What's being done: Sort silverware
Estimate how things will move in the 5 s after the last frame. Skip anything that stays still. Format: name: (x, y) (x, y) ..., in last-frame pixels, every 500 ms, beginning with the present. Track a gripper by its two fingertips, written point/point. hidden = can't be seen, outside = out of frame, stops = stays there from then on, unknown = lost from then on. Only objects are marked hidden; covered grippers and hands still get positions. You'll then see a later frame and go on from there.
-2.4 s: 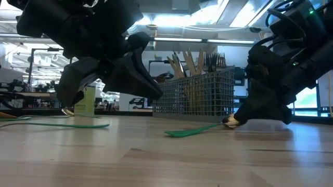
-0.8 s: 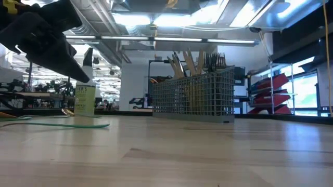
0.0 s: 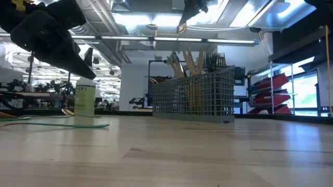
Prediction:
gold spoon with green handle: (177, 42) (176, 67) (175, 78) (175, 89) (175, 92) stops
robot's left gripper: (94, 77)/(94, 77) (95, 76)/(95, 76) (94, 77)/(94, 77) (94, 77)/(94, 77) (94, 77)/(94, 77) (85, 81)/(84, 81) (71, 39)/(59, 17) (27, 59)/(24, 36) outside outside outside
robot's right gripper: (181, 22)/(181, 22) (177, 46)/(177, 46) (174, 61)/(174, 61) (173, 63)/(174, 63) (171, 56)/(175, 55) (169, 33)/(175, 33) outside (152, 22)/(152, 23) (190, 37)/(187, 38) (127, 42)/(130, 47) (110, 72)/(115, 72)

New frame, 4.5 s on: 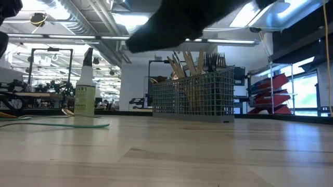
gold spoon with green handle: (49, 125) (49, 125) (49, 125) (52, 124) (57, 116) (66, 80) (91, 16) hidden hidden hidden (161, 48)
robot's left gripper: outside outside outside outside outside outside (33, 12)/(33, 12) outside outside (135, 18)/(135, 18) (141, 27)/(141, 27)
robot's right gripper: (127, 42)/(130, 47) (110, 72)/(115, 72) (113, 77)/(117, 76) (113, 76)/(117, 76) (115, 79)/(118, 78) (150, 71)/(150, 70) outside (246, 7)/(246, 7) (264, 5)/(264, 5) (268, 18)/(268, 18) (284, 18)/(284, 18)

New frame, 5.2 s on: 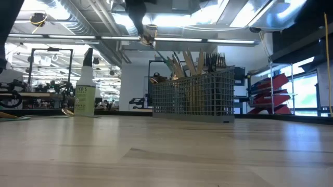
gold spoon with green handle: (159, 54) (163, 61) (163, 70) (167, 82) (170, 89) (171, 92) stops
robot's left gripper: (141, 33)/(141, 33) (148, 40)/(148, 40) (153, 50)/(153, 50) (160, 56)/(160, 56) (171, 50)/(169, 54) (161, 21)/(163, 20) (124, 36)/(125, 31) (36, 72)/(34, 62) outside outside outside
robot's right gripper: (298, 24)/(298, 24) (305, 21)/(305, 21) (307, 15)/(307, 15) (310, 16)/(310, 16) (315, 17)/(315, 17) (304, 16)/(304, 16) (238, 4)/(238, 4) outside outside/(158, 1) stops

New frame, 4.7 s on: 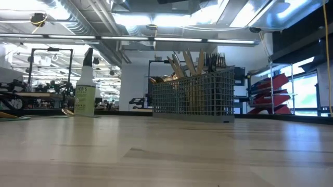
gold spoon with green handle: (9, 119) (9, 119) (11, 119) (10, 117) (28, 66) (60, 29) (102, 29) (145, 29) (164, 41) (168, 59) (171, 75)
robot's left gripper: outside outside outside outside outside outside outside outside (150, 13)/(150, 13) (162, 36)/(162, 36) (164, 58)/(164, 58)
robot's right gripper: outside/(158, 1) (169, 2)/(161, 5) (173, 9)/(165, 11) (175, 11)/(166, 14) (219, 58)/(207, 57) (259, 62)/(243, 62) outside/(310, 55) outside outside outside outside

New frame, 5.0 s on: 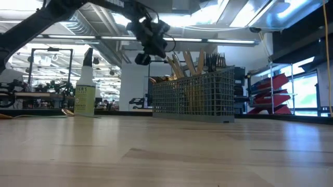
gold spoon with green handle: (171, 75) (171, 89) (170, 92) stops
gold spoon with green handle: (28, 116) (28, 116) (28, 116) (28, 116) (28, 116) (28, 116) (28, 116) (28, 116) (28, 116) (58, 80) (89, 44)
robot's left gripper: (164, 58)/(164, 58) (165, 66)/(166, 64) (174, 59)/(177, 52) outside outside (54, 58)/(50, 57) (4, 96)/outside outside outside outside (55, 52)/(55, 52)
robot's right gripper: outside outside outside outside (263, 60)/(249, 65) (211, 74)/(201, 73) (195, 70)/(185, 70) (217, 70)/(204, 72) (233, 63)/(216, 66) (266, 82)/(245, 83) (316, 65)/(288, 68)

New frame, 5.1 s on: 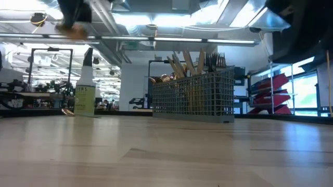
gold spoon with green handle: (95, 36) hidden hidden (155, 40) (162, 33) (161, 43) (153, 55) (148, 63) (145, 71) (148, 64) (149, 66)
robot's left gripper: (66, 34)/(66, 34) outside (137, 14)/(137, 14) (137, 40)/(137, 40) (149, 26)/(149, 26) (152, 34)/(152, 34) (142, 45)/(142, 45) (132, 46)/(132, 46) (134, 57)/(134, 57) (138, 47)/(138, 47) (138, 50)/(138, 50)
robot's right gripper: (330, 51)/(298, 58) outside outside outside outside outside outside outside outside outside outside

